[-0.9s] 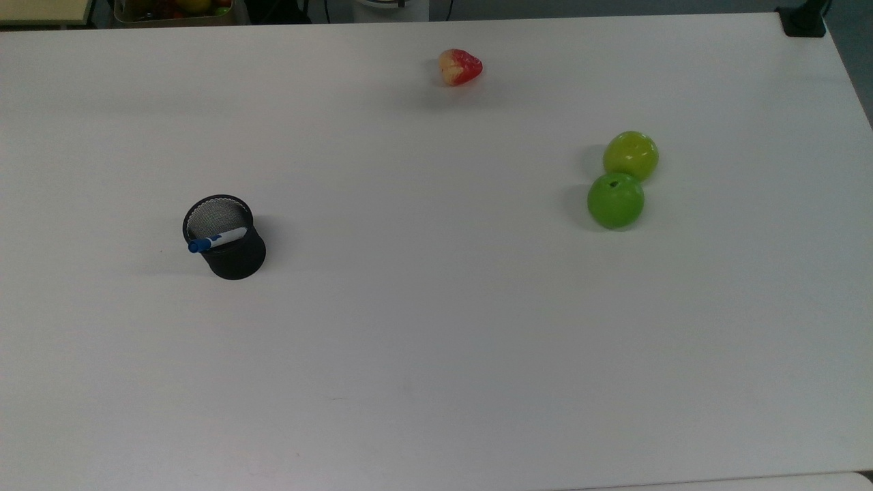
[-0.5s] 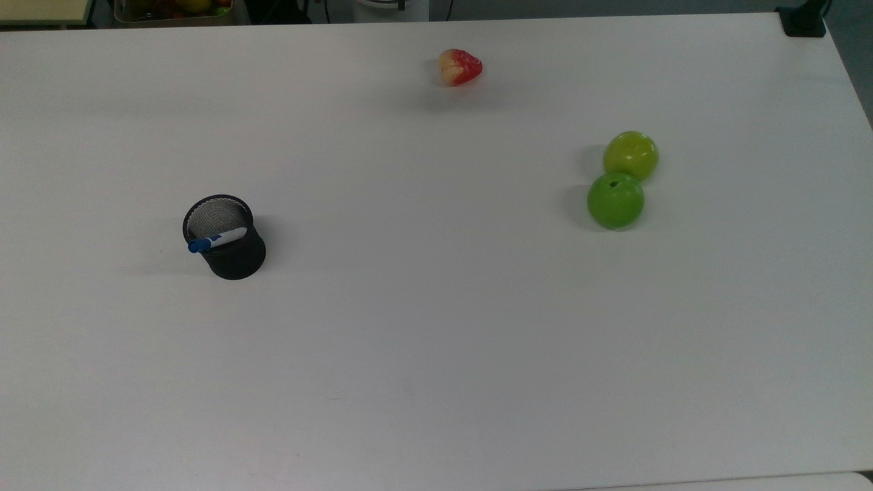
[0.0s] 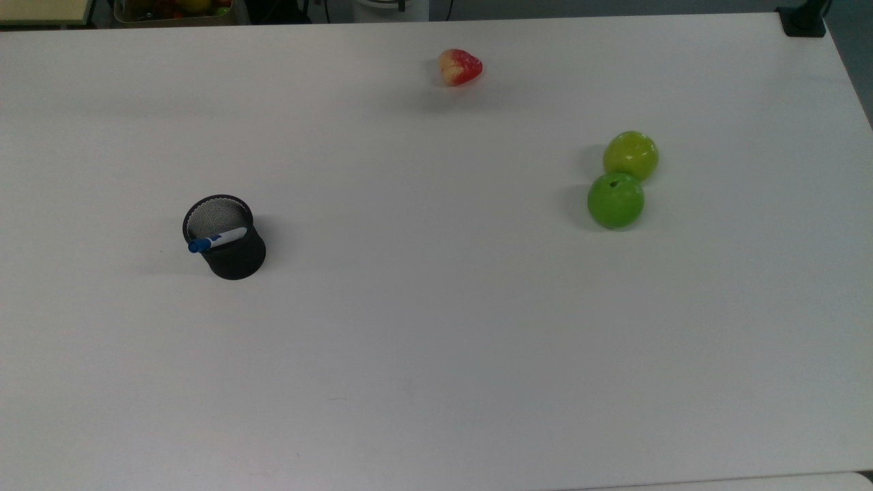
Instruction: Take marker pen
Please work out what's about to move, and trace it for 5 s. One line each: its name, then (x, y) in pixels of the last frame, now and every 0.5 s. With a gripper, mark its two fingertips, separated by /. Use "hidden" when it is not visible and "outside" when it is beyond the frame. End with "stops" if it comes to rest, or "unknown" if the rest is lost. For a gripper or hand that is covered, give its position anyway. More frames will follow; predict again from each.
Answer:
blue and white marker pen: (218, 240) (218, 240) (218, 240) (218, 240) (218, 240) (218, 240) (218, 240) (218, 240) (210, 236) (206, 234) (196, 232)
gripper: (322, 1)/(398, 6) (314, 4)/(390, 5) (239, 37)/(315, 42) (186, 100)/(260, 110) (180, 163)/(253, 173) (169, 199)/(239, 210) (152, 228)/(217, 241) (168, 243)/(211, 253) (182, 249)/(200, 253) (185, 251)/(197, 253) (178, 249)/(190, 252)

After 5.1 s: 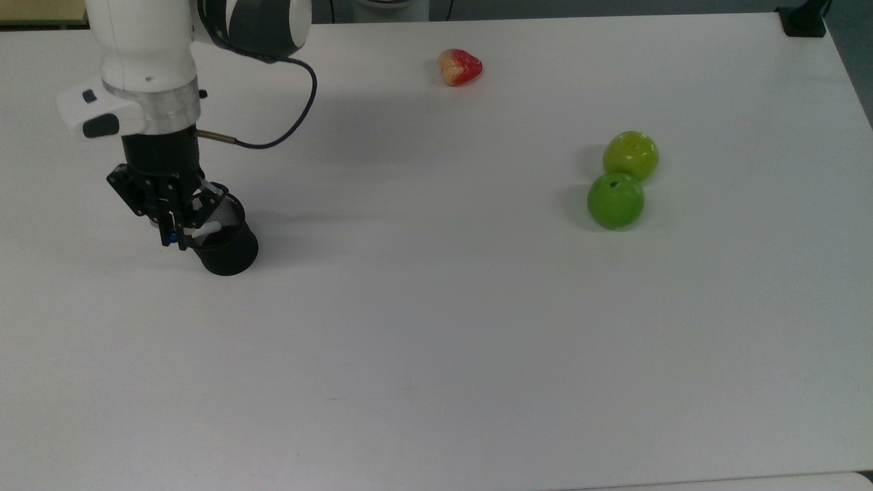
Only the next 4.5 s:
blue and white marker pen: (194, 232) (167, 204) (176, 190) (282, 185) (365, 179) (413, 180) (433, 185) (438, 195) stops
gripper: (172, 245)/(185, 248) (139, 209)/(153, 213) (139, 188)/(154, 192) (265, 193)/(279, 195) (361, 190)/(374, 191) (414, 204)/(426, 204) (431, 211)/(444, 210) (419, 212)/(456, 209) (401, 210)/(462, 206) (373, 124)/(443, 123)

